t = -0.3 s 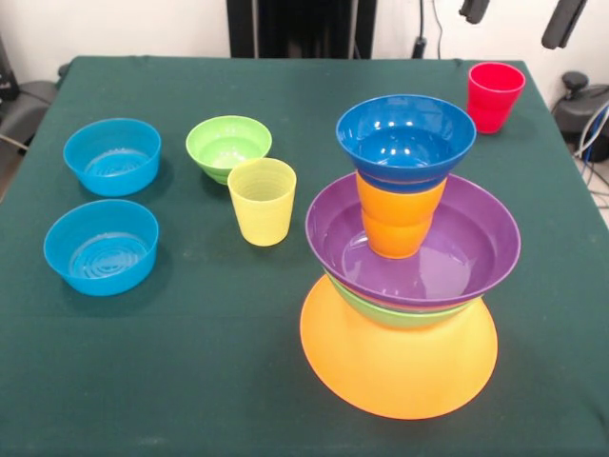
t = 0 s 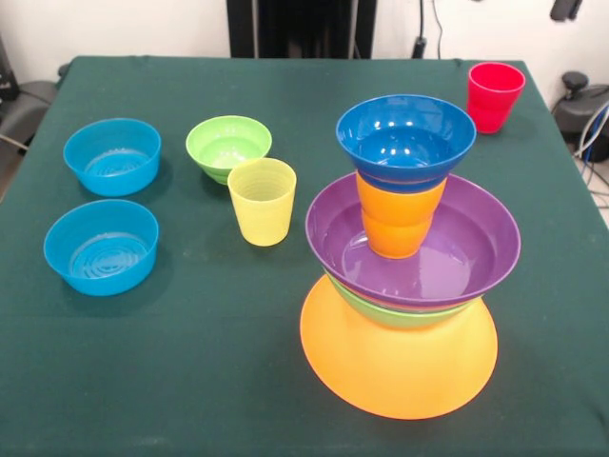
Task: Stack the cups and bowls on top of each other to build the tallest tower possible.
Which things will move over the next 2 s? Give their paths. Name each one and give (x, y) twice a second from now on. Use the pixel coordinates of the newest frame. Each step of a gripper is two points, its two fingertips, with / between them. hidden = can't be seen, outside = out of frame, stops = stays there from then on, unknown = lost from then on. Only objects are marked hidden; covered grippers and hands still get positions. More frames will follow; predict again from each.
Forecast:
gripper: outside outside (520, 36)/(470, 28) (523, 39)/(480, 31) (499, 50)/(458, 41)

